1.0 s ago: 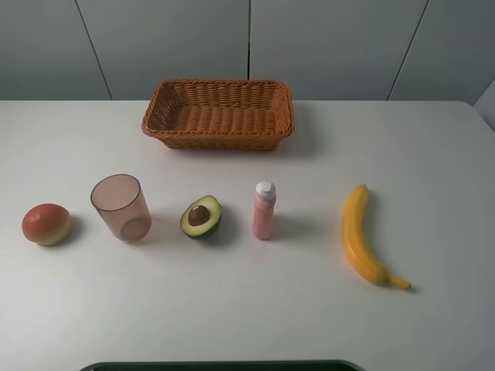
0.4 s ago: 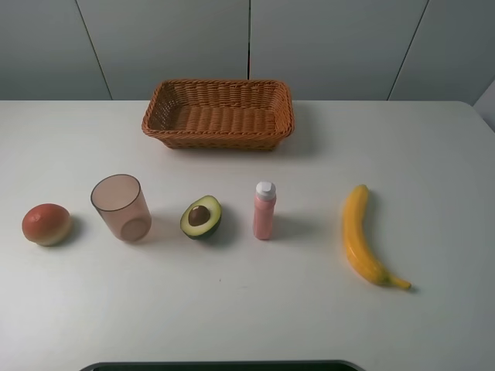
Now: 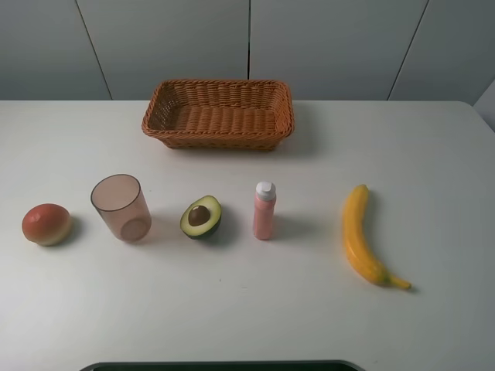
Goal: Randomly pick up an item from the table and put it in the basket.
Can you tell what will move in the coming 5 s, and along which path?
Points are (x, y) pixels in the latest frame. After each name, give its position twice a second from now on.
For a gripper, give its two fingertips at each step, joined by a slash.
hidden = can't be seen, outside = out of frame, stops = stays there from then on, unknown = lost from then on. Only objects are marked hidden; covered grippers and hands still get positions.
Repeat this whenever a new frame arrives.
yellow banana: (364, 246) (364, 246) (364, 246) (364, 246) (364, 246) (364, 246) (364, 246) (365, 234) (370, 177) (362, 109) (294, 25)
black robot gripper: outside outside outside outside (384, 165)/(452, 168) (367, 185)/(428, 188) (345, 211)/(396, 216) (329, 223)/(371, 226) (341, 172)/(373, 171) (338, 110)/(362, 104) (274, 30)/(296, 22)

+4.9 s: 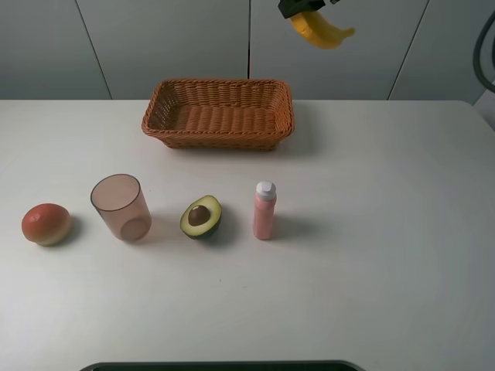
yellow banana: (308, 15) (222, 72) (223, 97) (214, 116) stops
black robot gripper: (285, 17)/(309, 9) (215, 98)/(234, 88) (215, 124)/(232, 112) (209, 125)/(228, 123) (251, 6)/(271, 0) outside outside outside outside outside outside

